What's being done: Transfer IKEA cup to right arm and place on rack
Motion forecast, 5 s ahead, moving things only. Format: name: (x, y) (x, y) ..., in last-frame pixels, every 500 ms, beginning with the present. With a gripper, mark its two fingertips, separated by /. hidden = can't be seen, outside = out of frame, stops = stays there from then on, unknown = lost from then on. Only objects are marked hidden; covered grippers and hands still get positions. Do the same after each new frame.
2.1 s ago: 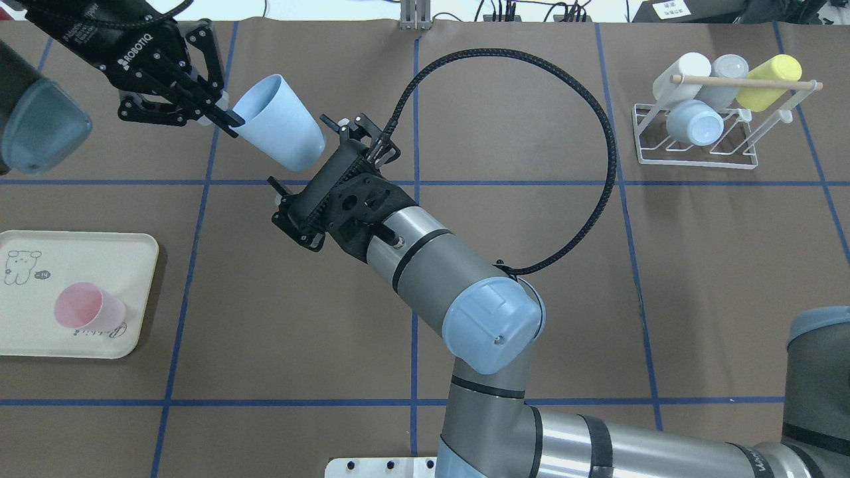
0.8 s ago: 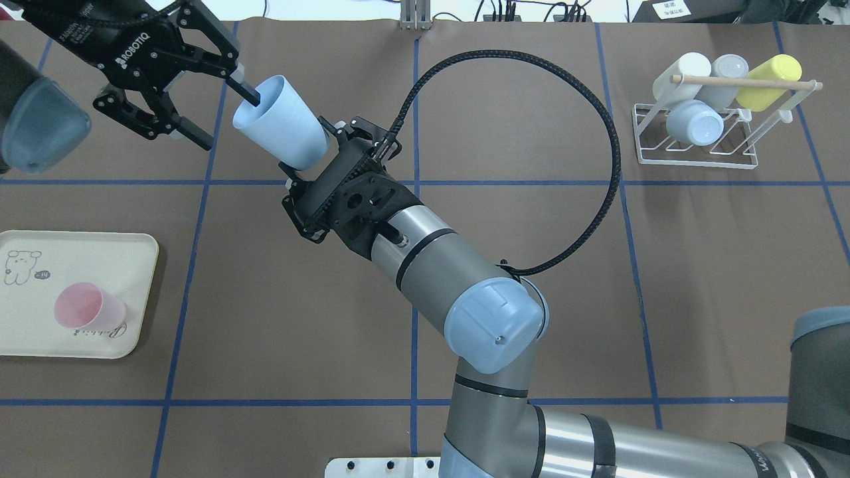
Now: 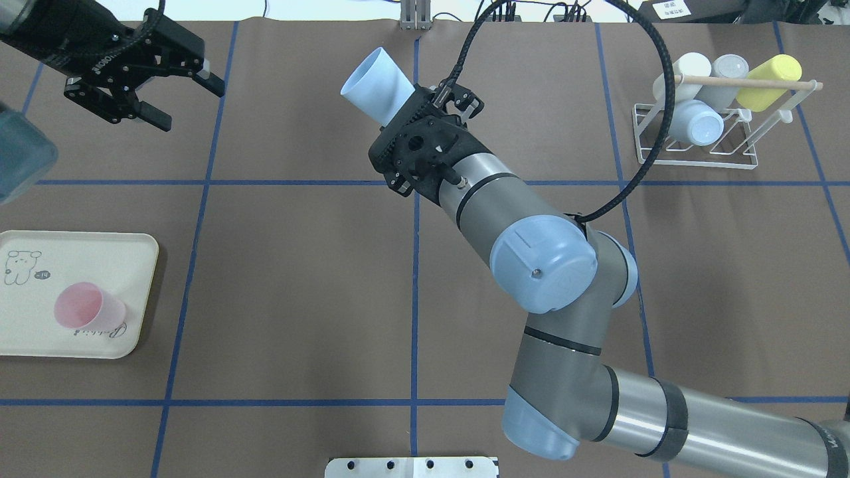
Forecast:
light blue cup: (380, 89) (480, 65) (591, 51) (690, 47) (778, 47) (813, 60) (821, 63) (801, 73) (786, 81) (777, 93) (772, 99)
robot's left gripper: (174, 123)/(223, 92) (141, 139)/(188, 117) (114, 138)/(161, 124) (85, 143)/(131, 134) (81, 147)/(128, 137) stops
robot's right gripper: (387, 129)/(416, 92) (486, 107)/(512, 66) (615, 85)/(630, 39) (753, 67)/(751, 19) outside/(829, 15) outside/(829, 27) (845, 69)/(806, 45) (814, 79)/(777, 56) (809, 86)/(773, 63) (802, 96)/(767, 74) (798, 100)/(762, 78)

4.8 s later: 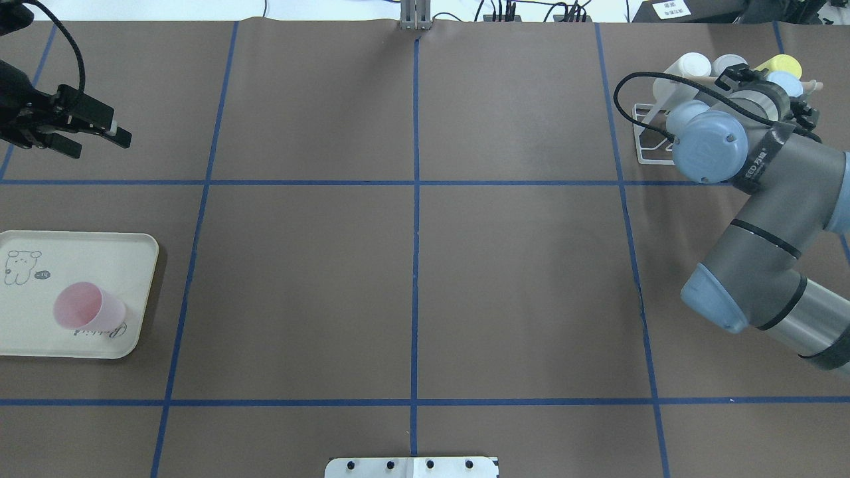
light blue cup: (774, 97) (768, 102) hidden hidden hidden (733, 133) stops
robot's left gripper: (81, 151)/(128, 142) (82, 152)/(128, 143) (82, 152)/(128, 143) (80, 152)/(126, 143) (55, 154)/(102, 154) (1, 177)/(52, 187) outside/(49, 211) (2, 267)/(50, 279) (18, 296)/(65, 306) (28, 301)/(73, 309) (54, 303)/(69, 305)
robot's right gripper: (799, 99)/(764, 77) (796, 101)/(760, 78) (796, 102)/(757, 78) (773, 96)/(730, 66) (721, 113)/(697, 62) (657, 135)/(670, 75) (572, 164)/(613, 120) (531, 196)/(576, 159) (521, 211)/(564, 175) stops

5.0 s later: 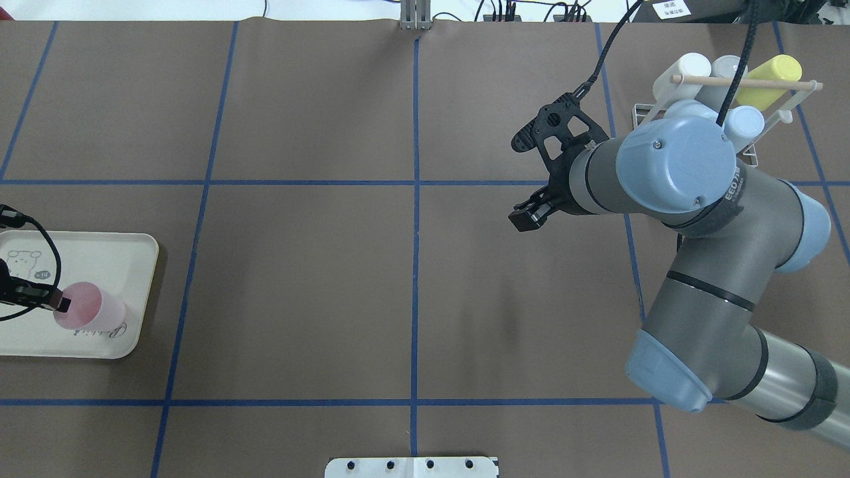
pink cup: (89, 308) (84, 301) (66, 258) (118, 188) (179, 146) (216, 134) (254, 129) (290, 141) (316, 140) (323, 142) (331, 145)
robot's left gripper: (53, 303)/(69, 305) (58, 301)/(59, 301) (32, 256)/(33, 256) (81, 194)/(82, 194) (143, 154)/(143, 153) (176, 146)/(177, 145) (215, 142)/(216, 141) (254, 158)/(255, 157) (275, 152)/(276, 151) (286, 155)/(287, 154) (292, 159)/(293, 158)
robot's right gripper: (520, 211)/(563, 175) (518, 212)/(560, 175) (499, 208)/(542, 170) (459, 188)/(502, 148) (417, 169)/(461, 127) (382, 163)/(429, 117) (346, 184)/(393, 136) (326, 195)/(374, 144) (322, 198)/(369, 147) (316, 196)/(363, 142) (316, 191)/(364, 138)

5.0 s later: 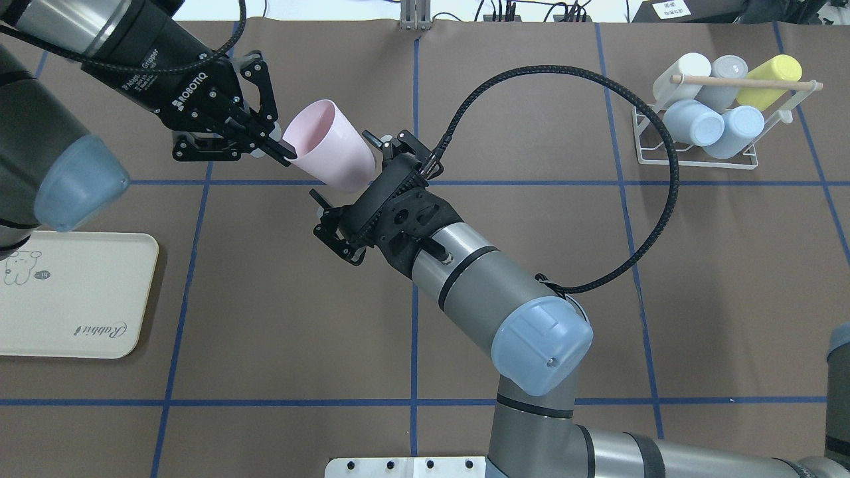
pink cup: (331, 145) (331, 145) (333, 143) (369, 122) (406, 100) (442, 80) (533, 82) (682, 86) (754, 89) (802, 94) (834, 90)
robot's left gripper: (292, 159)/(293, 158) (292, 159)/(293, 158) (281, 170)/(308, 144) (244, 159)/(296, 106) (195, 144)/(242, 104) (133, 151)/(180, 134) (84, 156)/(133, 157) (67, 159)/(116, 163) (63, 165)/(112, 168) (59, 169)/(108, 172) (58, 171)/(107, 174)
robot's right gripper: (316, 192)/(364, 138) (325, 177)/(361, 141) (327, 177)/(362, 141) (335, 169)/(369, 133) (374, 142)/(405, 107) (449, 117)/(473, 78) (577, 114)/(592, 70) (717, 111)/(718, 67) (832, 103)/(813, 65) outside outside

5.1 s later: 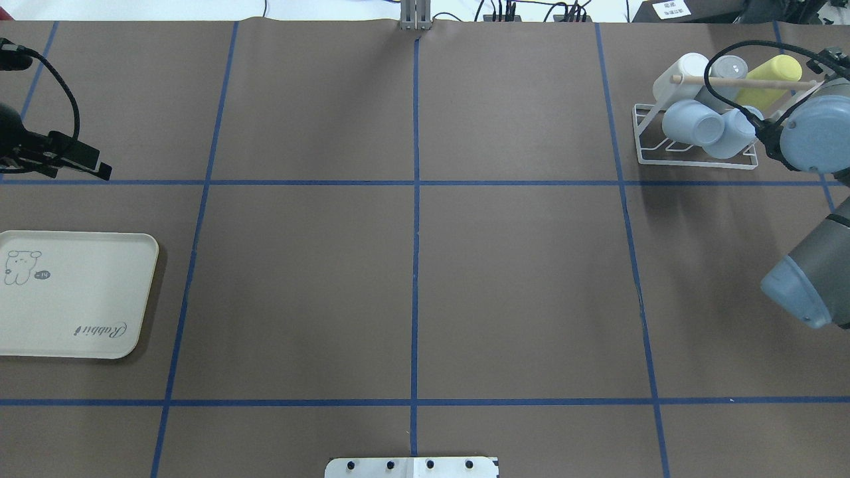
pink cup: (839, 88) (832, 83) (830, 83) (826, 89) (823, 93) hidden hidden hidden (776, 131) stops
robot's left gripper: (58, 171)/(107, 174) (59, 173)/(108, 176) (60, 174)/(109, 177) (60, 174)/(109, 177) (60, 174)/(109, 177) (60, 174)/(109, 177) (60, 173)/(109, 176) (59, 170)/(108, 174) (50, 162)/(100, 167) outside/(19, 141) outside
robot's right gripper: outside/(848, 63) outside/(828, 62) outside/(828, 60) (849, 91)/(817, 66) (848, 97)/(817, 72) (841, 101)/(803, 72) (836, 98)/(791, 63) (817, 95)/(783, 50) (774, 114)/(782, 56) (707, 114)/(751, 75) (687, 114)/(739, 93)

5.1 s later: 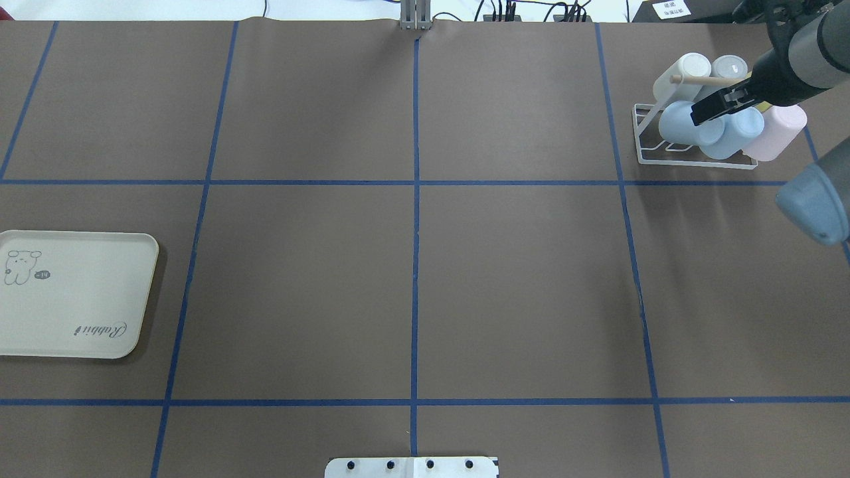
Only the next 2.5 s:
robot's right gripper: (695, 119)/(747, 100) (798, 130)/outside outside outside stops

